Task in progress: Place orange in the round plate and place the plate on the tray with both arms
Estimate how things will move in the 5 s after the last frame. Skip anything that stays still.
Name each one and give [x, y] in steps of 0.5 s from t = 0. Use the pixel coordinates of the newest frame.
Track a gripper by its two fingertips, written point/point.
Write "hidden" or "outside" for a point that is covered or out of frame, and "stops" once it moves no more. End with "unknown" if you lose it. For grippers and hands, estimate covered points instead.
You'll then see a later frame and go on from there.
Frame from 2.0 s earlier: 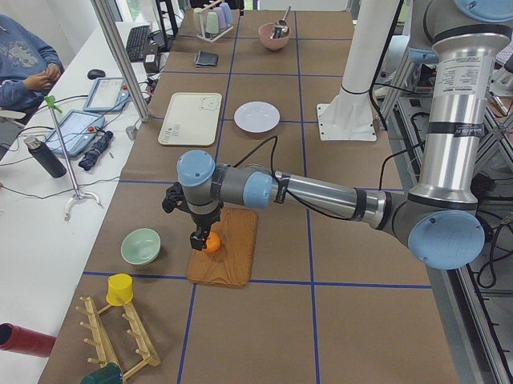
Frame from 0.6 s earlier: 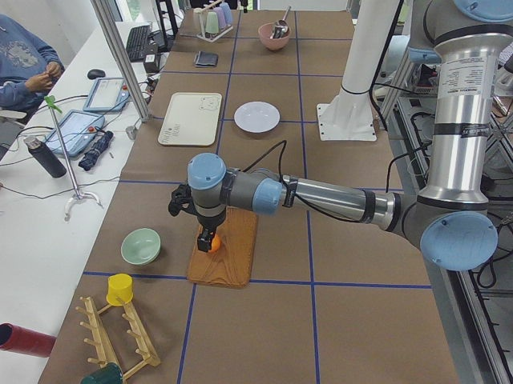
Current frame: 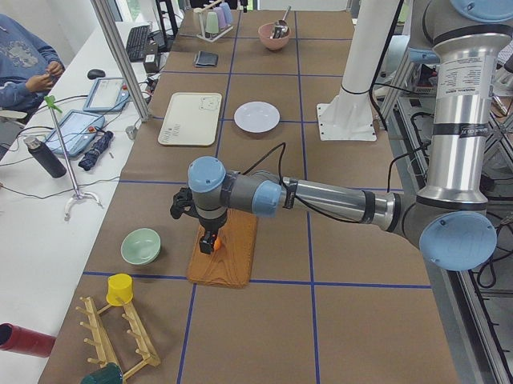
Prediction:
orange: [212, 242] [212, 242] [212, 242] [212, 242] [212, 242] [212, 242] [212, 242] [213, 234] [216, 204] [220, 173] [234, 138]
robot's left gripper: [210, 249]/[221, 224] [208, 245]/[219, 223] [199, 243]/[211, 223] [199, 246]/[212, 228] [202, 247]/[214, 228] [202, 250]/[214, 231] [204, 250]/[215, 232] [205, 250]/[214, 234] [207, 231]/[214, 215] [213, 185]/[217, 170] [232, 143]/[234, 130]

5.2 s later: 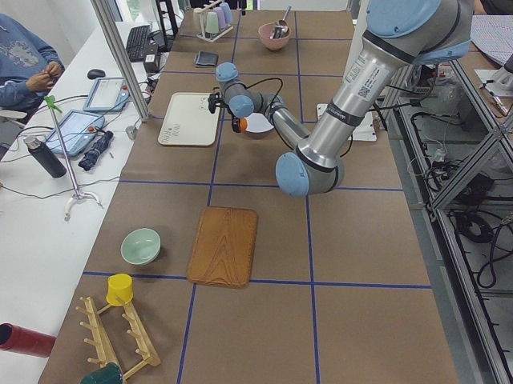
orange: [240, 124] [246, 121] [252, 118] [258, 115] [258, 116] hidden hidden hidden hidden hidden hidden
robot's left gripper: [238, 133]/[239, 120] [252, 121]/[252, 110] [257, 123]/[257, 112] [257, 122]/[257, 112] [256, 123]/[256, 109] [249, 124]/[250, 110] [241, 139]/[244, 123] [239, 145]/[242, 128] stops
robot's right gripper: [244, 16]/[240, 9] [244, 17]/[241, 10] [244, 17]/[241, 11] [243, 18]/[240, 12] [242, 24]/[239, 17] [242, 41]/[240, 36] [246, 64]/[247, 61] [251, 79]/[252, 79] [250, 83]/[253, 86] [254, 89]/[257, 94] [259, 94]/[262, 100]

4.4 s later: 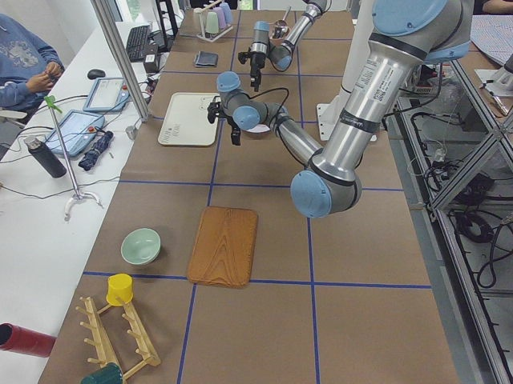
orange: hidden hidden hidden hidden hidden hidden [254, 121] hidden hidden hidden [190, 114]
white round plate: [256, 117] [256, 117] [256, 117] [256, 117] [256, 119] [255, 122] [250, 121] [238, 115] [225, 112] [212, 112] [199, 113]
robot's right gripper: [252, 87]/[255, 92] [257, 93]/[260, 98] [260, 97]/[263, 103] [261, 102]/[264, 107] [261, 106]/[263, 109] [261, 108]/[262, 108] [259, 104]/[259, 105] [253, 98]/[253, 99] [237, 92]/[238, 92] [220, 98]/[220, 98] [212, 103]/[212, 104]

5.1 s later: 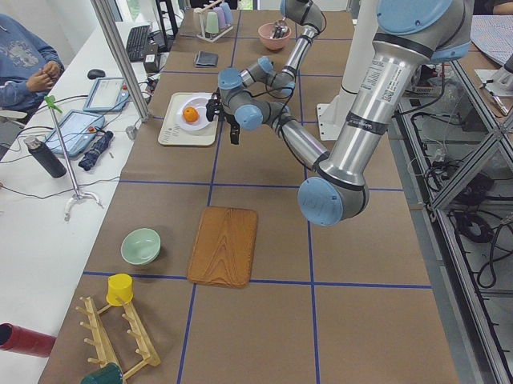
robot's left gripper: [236, 144]/[238, 126] [236, 144]/[238, 126] [236, 144]/[239, 126] [236, 144]/[239, 127] [235, 146]/[237, 128] [226, 158]/[231, 141] [209, 190]/[219, 172] [193, 221]/[208, 202] [195, 234]/[209, 212] [200, 245]/[213, 221] [209, 261]/[221, 235]
robot's right gripper: [211, 104]/[212, 105] [209, 106]/[209, 107] [209, 100]/[217, 107] [224, 90]/[233, 100] [230, 74]/[236, 80] [228, 46]/[231, 47] [230, 32]/[229, 29] [234, 17]/[230, 11] [241, 6]/outside stops

